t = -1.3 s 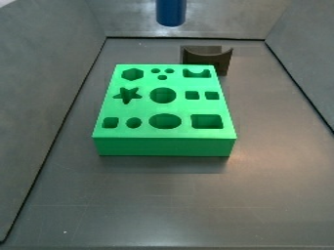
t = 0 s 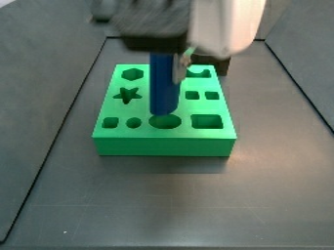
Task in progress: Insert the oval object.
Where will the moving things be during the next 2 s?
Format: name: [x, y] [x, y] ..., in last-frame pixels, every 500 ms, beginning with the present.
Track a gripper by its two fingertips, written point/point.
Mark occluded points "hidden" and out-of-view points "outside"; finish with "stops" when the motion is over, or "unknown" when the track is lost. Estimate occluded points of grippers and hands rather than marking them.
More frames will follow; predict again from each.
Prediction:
blue oval peg: [165, 82] [168, 88] [170, 93] [166, 97] [171, 112]
robot gripper: [178, 81]/[154, 69] [177, 90]/[161, 75] [175, 98]/[168, 82] [169, 102]/[165, 86] [174, 118]/[171, 102]

